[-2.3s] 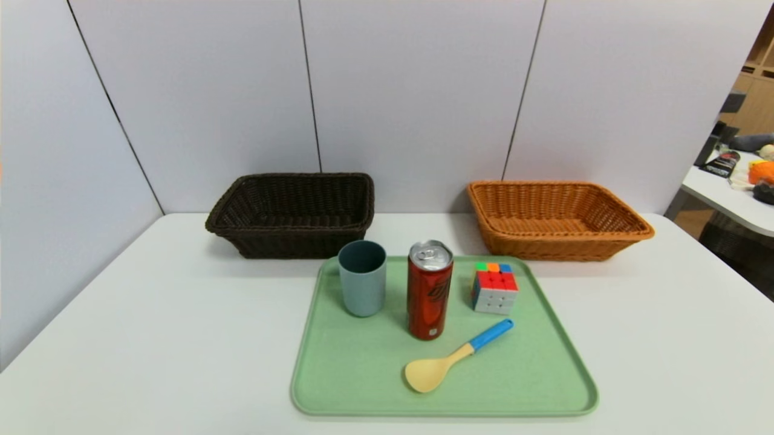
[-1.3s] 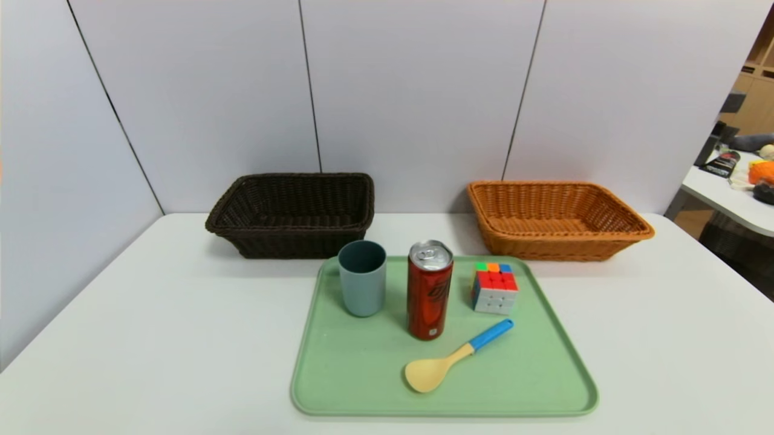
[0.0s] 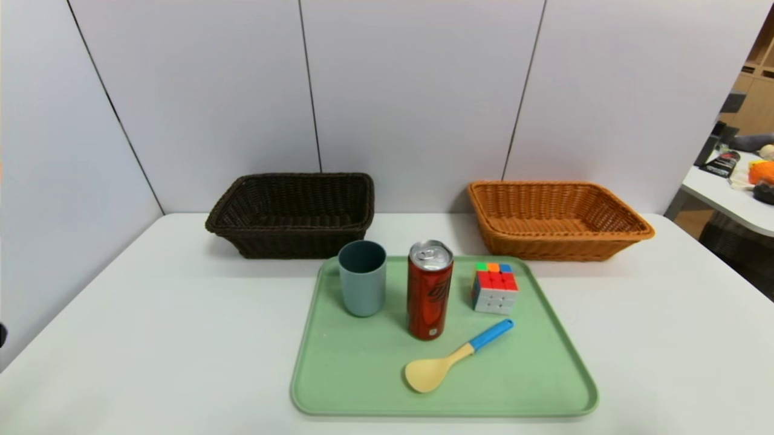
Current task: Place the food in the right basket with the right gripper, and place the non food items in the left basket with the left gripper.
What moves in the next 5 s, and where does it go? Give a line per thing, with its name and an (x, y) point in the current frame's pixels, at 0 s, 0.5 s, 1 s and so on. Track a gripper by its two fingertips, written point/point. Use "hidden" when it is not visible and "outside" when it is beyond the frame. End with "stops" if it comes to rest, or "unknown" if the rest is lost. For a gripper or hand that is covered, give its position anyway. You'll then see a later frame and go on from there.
robot's left gripper: outside/(4, 319) (90, 223)/(158, 241) (165, 253)/(227, 268) (184, 265)/(246, 280) (189, 267)/(252, 284) (186, 270)/(249, 288) (182, 274)/(246, 293) stops
robot's right gripper: outside (719, 240)/outside (609, 243)/(672, 211) (533, 231)/(602, 209) (488, 239)/(557, 231) (472, 262)/(542, 259) (484, 264)/(553, 260) (489, 271)/(557, 269) (473, 271)/(535, 269) (473, 275)/(532, 273) (489, 277)/(520, 276)

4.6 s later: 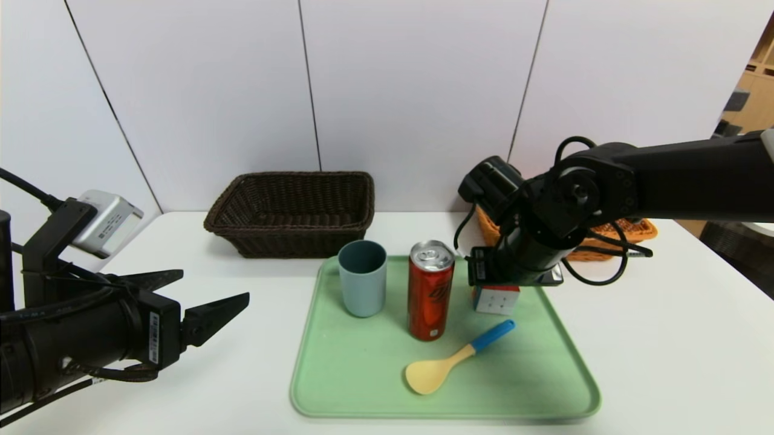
Rubik's cube: (495, 288) (502, 283) (508, 269) (498, 195) (489, 121) (445, 91) (376, 123) (354, 157) (344, 174) (343, 181) (342, 189)
robot's left gripper: (182, 277)/(246, 296) (182, 276)/(246, 295) (182, 276)/(246, 296) (184, 274)/(247, 296) (183, 275)/(247, 296) (180, 275)/(244, 299) (176, 281)/(240, 307) (178, 283)/(241, 310) stops
robot's right gripper: (479, 276)/(527, 274) (489, 277)/(521, 276) (498, 265)/(532, 264) (518, 225)/(557, 224) (518, 108)/(558, 107) (433, 73)/(469, 68) (366, 117)/(398, 109) (349, 152)/(378, 142) (338, 174)/(365, 164) (336, 189)/(361, 177) (336, 193)/(362, 181)

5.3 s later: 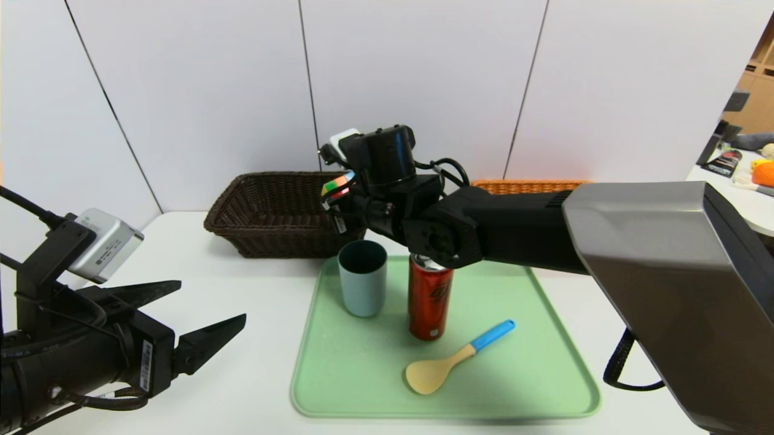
Rubik's cube: (341, 193) (310, 207) (297, 217) stops
robot's left gripper: (180, 288)/(243, 317) (180, 288)/(243, 317) (180, 288)/(243, 317) (180, 287)/(243, 316) (180, 286)/(243, 315) (180, 286)/(243, 315) (180, 290)/(242, 320) (178, 294)/(241, 324) (177, 297)/(240, 327) (178, 297)/(240, 328) (176, 304)/(239, 335)
robot's right gripper: (337, 194)/(362, 182) (330, 193)/(366, 175) (327, 185)/(373, 163) (340, 162)/(395, 135) (405, 155)/(472, 111) (526, 214)/(598, 151) (564, 274)/(634, 214) (537, 328)/(600, 268) (490, 338)/(551, 281) (445, 332)/(503, 283) (426, 316)/(480, 275)

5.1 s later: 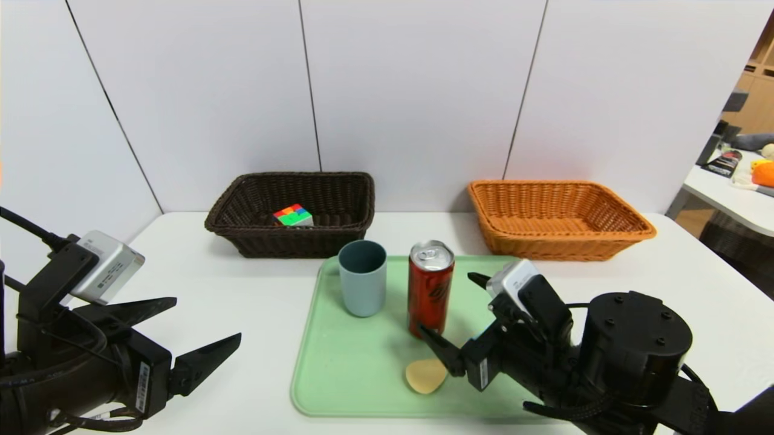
red cola can: (429, 290) (429, 290) (429, 290) (429, 289) (431, 287) (433, 285) (437, 283) (446, 269) (453, 244) (486, 172) (522, 133)
robot's left gripper: (176, 304)/(238, 336) (175, 307)/(237, 339) (175, 309)/(237, 341) (176, 313)/(237, 345) (175, 315)/(237, 347) (175, 316)/(236, 348) (175, 316)/(236, 349) (175, 318)/(236, 350) stops
robot's right gripper: (426, 313)/(479, 273) (421, 300)/(471, 263) (414, 289)/(464, 253) (410, 281)/(460, 245) (412, 272)/(462, 238) (411, 271)/(461, 236) (419, 268)/(457, 242) (427, 264)/(454, 246) (431, 233)/(460, 214) (466, 158)/(498, 141) (508, 115)/(541, 100)

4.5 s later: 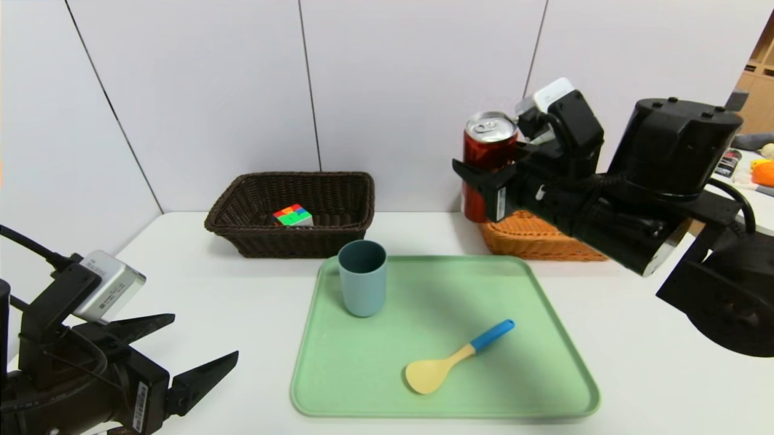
red cola can: (489, 167) (525, 131) (549, 115) (551, 131) (545, 154) (537, 169) (532, 178) (532, 183) (533, 187) (535, 192) (536, 198)
robot's right gripper: (469, 153)/(501, 137) (511, 114)/(543, 99) (535, 96)/(566, 84) (539, 111)/(569, 104) (532, 138)/(561, 132) (526, 151)/(554, 146) (522, 160)/(549, 155) (522, 165)/(549, 161) (524, 168)/(551, 164) (523, 172)/(549, 169) (515, 173)/(555, 168)

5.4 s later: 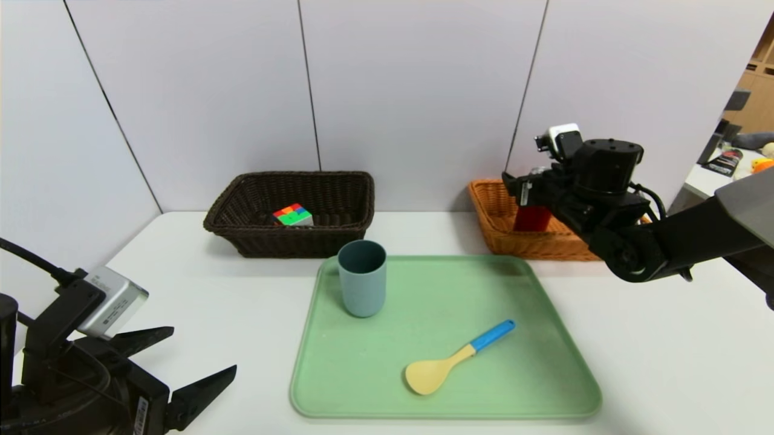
robot's left gripper: (173, 334)/(234, 368) (173, 333)/(234, 367) (172, 332)/(233, 366) (170, 328)/(232, 362) (169, 326)/(231, 361) (184, 328)/(244, 367) (264, 295)/(321, 334) (321, 276)/(374, 306) (336, 271)/(387, 295) (338, 258)/(388, 279) (348, 260)/(381, 274)
robot's right gripper: (514, 170)/(560, 164) (525, 156)/(579, 147) (536, 144)/(600, 130) (551, 147)/(625, 125) (587, 209)/(668, 183) (617, 250)/(702, 223) (622, 262)/(706, 234) (620, 266)/(703, 237) (617, 268)/(699, 239) (614, 276)/(695, 246) (611, 278)/(691, 248)

